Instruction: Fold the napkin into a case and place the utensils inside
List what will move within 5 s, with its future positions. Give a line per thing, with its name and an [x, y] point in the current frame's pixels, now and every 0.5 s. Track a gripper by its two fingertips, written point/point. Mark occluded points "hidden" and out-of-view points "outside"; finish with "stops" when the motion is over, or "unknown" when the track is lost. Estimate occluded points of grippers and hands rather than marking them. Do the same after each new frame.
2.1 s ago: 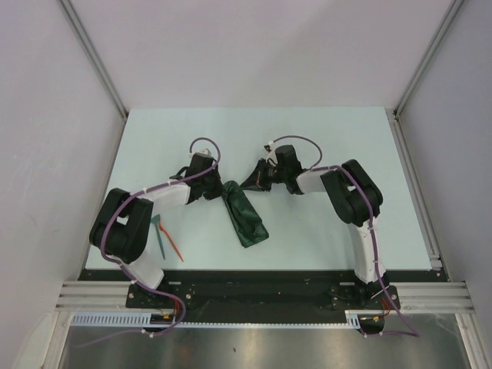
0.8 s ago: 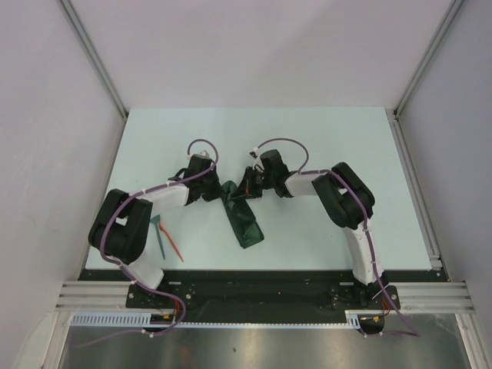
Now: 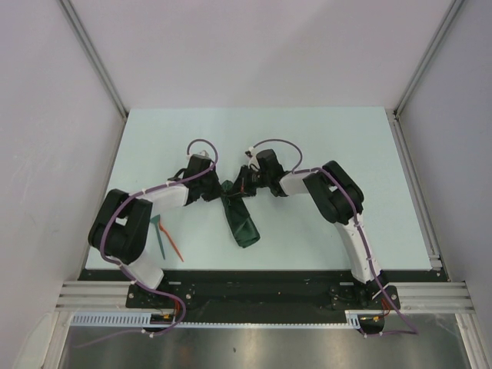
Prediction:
dark green napkin: [240, 216] [241, 216] [243, 215] [243, 215] [242, 215] [241, 215] [241, 216] [241, 216] [240, 216] [229, 214] [231, 219]
robot's left gripper: [226, 194]/[226, 194] [222, 194]/[226, 192] [230, 191]/[230, 191] [233, 192]/[233, 192] [228, 194]/[228, 194] [221, 171]/[225, 169] [184, 165]/[192, 162] [191, 174]/[199, 171] stops
robot's right gripper: [226, 196]/[226, 196] [229, 196]/[229, 196] [232, 196]/[232, 196] [241, 206]/[241, 206] [241, 233]/[241, 233] [237, 219]/[238, 219] [224, 215]/[238, 208] [226, 221]/[238, 212] [234, 215]/[234, 215] [227, 209]/[227, 209] [228, 213]/[228, 213]

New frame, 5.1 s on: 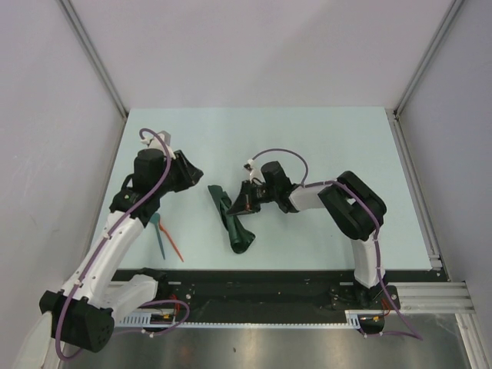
dark green napkin: [231, 220] [243, 216] [250, 214] [250, 214] [250, 214] [251, 212] [252, 212] [252, 212] [251, 205] [247, 184] [230, 168]
robot's left gripper: [193, 175]/[201, 172] [198, 177]/[206, 175] [208, 187]/[215, 184] [236, 192]/[239, 191] [241, 186]/[243, 185] [245, 182]/[248, 180] [236, 165]/[243, 163] [212, 178]/[220, 175] [210, 185]/[218, 182] [208, 183]/[216, 181] [205, 184]/[213, 182]
robot's right gripper: [228, 213]/[228, 213] [247, 209]/[247, 210] [265, 194]/[271, 197] [258, 221]/[260, 221] [266, 230]/[266, 230] [271, 229]/[272, 229] [268, 217]/[274, 217] [245, 244]/[250, 242] [248, 236]/[254, 235] [263, 201]/[268, 200] [251, 167]/[257, 166]

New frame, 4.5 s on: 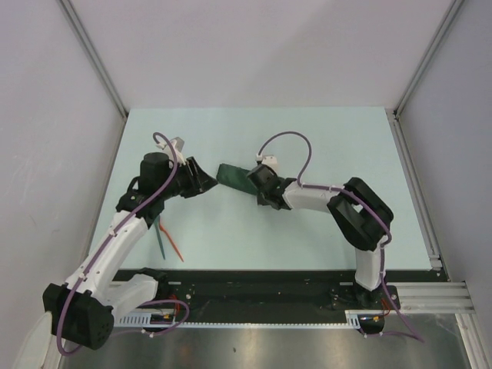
dark green napkin: [247, 181] [229, 167] [217, 158] stops
orange fork: [170, 240] [170, 240] [170, 240] [170, 240] [170, 240] [174, 238] [209, 211] [233, 199] [241, 206] [244, 209] [243, 199]
robot's left gripper: [208, 183]/[216, 181] [205, 185]/[213, 182] [195, 182]/[204, 178] [170, 209]/[181, 200] [163, 241]/[172, 233] [172, 232]/[173, 232] [210, 202]/[210, 202] [244, 201]/[244, 201] [246, 205]/[246, 205] stops
robot's right gripper: [263, 197]/[269, 197] [249, 165]/[254, 164] [234, 162]/[240, 161] [246, 172]/[262, 169] [255, 195]/[270, 190] [259, 191]/[275, 188] [262, 178]/[274, 178] [254, 176]/[257, 173] [251, 180]/[252, 177] [251, 184]/[251, 180] [248, 186]/[248, 186]

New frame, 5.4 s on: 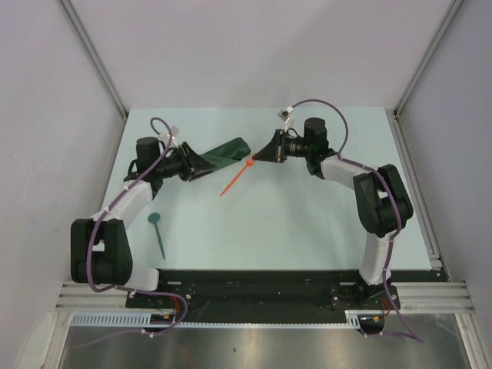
orange fork: [240, 174] [226, 148] [220, 142] [218, 150] [222, 147] [226, 142] [228, 143] [231, 143] [227, 147] [218, 153] [216, 155]
robot's left gripper: [213, 170]/[216, 166] [198, 166]/[198, 166] [192, 161]/[192, 161] [189, 162]/[189, 162] [191, 159]/[191, 159] [191, 163]/[191, 163] stops
robot's right gripper: [253, 158]/[253, 158] [247, 138]/[247, 138] [231, 139]/[231, 139] [234, 149]/[234, 149] [237, 148]/[237, 148] [244, 136]/[244, 136] [245, 135]/[245, 135] [248, 134]/[248, 134] [244, 140]/[244, 140] [233, 146]/[233, 146] [228, 147]/[230, 148]

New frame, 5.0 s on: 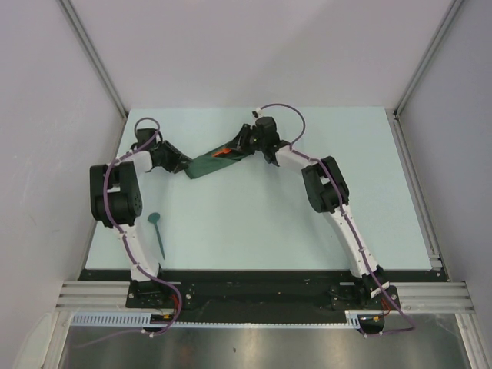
teal spoon: [158, 233] [158, 233] [158, 233] [189, 218] [221, 202] [245, 191] [247, 193] [244, 166] [252, 136] [250, 137] [246, 140]
robot's left gripper: [188, 165]/[191, 160] [148, 182]/[161, 170] [150, 233]/[158, 226] [188, 201]/[188, 201] [243, 182]/[243, 182] [246, 185]/[246, 185] [248, 187]/[248, 187] [212, 162]/[214, 158] [195, 163]/[195, 163] [189, 167]/[189, 167] [189, 167]/[189, 167]
robot's right gripper: [227, 147]/[231, 148] [231, 141]/[242, 145] [263, 129]/[276, 133] [258, 148]/[268, 149] [242, 173]/[244, 171] [248, 173]/[248, 170] [247, 170]/[247, 169] [253, 152]/[253, 152] [271, 123]/[271, 123] [270, 127]/[270, 127] [262, 130]/[262, 130]

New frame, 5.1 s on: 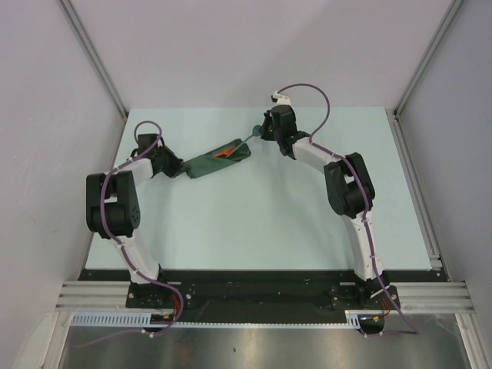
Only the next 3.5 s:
teal spoon: [245, 141] [236, 148] [230, 152] [225, 157] [221, 159] stops
robot's left gripper: [189, 167]/[189, 167] [190, 169]/[190, 169] [190, 168]/[190, 168] [190, 169]/[190, 169] [190, 169]/[190, 169] [185, 160]/[189, 154] [238, 172]/[250, 172] [265, 213]/[279, 222]
robot's right gripper: [261, 130]/[261, 130] [254, 138]/[254, 138] [245, 142]/[245, 142] [242, 150]/[242, 150] [238, 152]/[238, 152] [234, 145]/[243, 147] [271, 158]/[289, 159] [299, 202]/[323, 206]

